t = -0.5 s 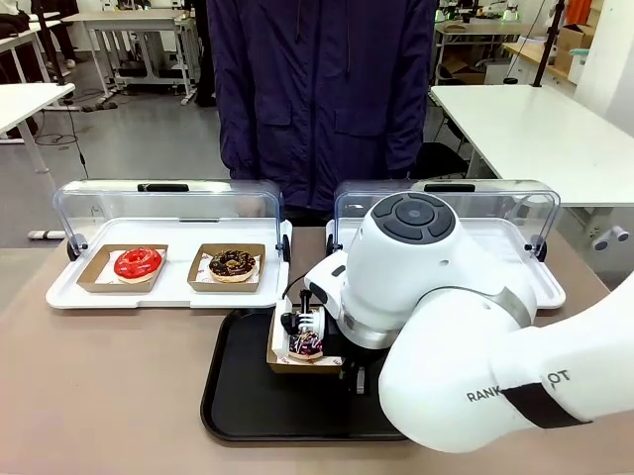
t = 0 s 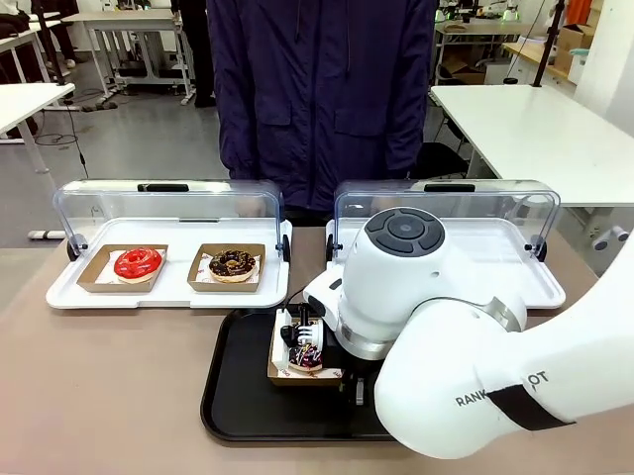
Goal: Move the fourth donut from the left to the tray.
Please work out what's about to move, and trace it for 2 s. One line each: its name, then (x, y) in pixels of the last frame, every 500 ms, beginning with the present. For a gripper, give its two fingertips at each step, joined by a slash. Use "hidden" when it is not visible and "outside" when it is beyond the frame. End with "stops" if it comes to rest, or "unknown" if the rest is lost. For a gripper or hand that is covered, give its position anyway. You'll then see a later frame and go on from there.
robot's right gripper: (345, 388)/(345, 389) (345, 388)/(345, 394) (344, 378)/(344, 400) (352, 344)/(353, 393) (355, 342)/(359, 394)

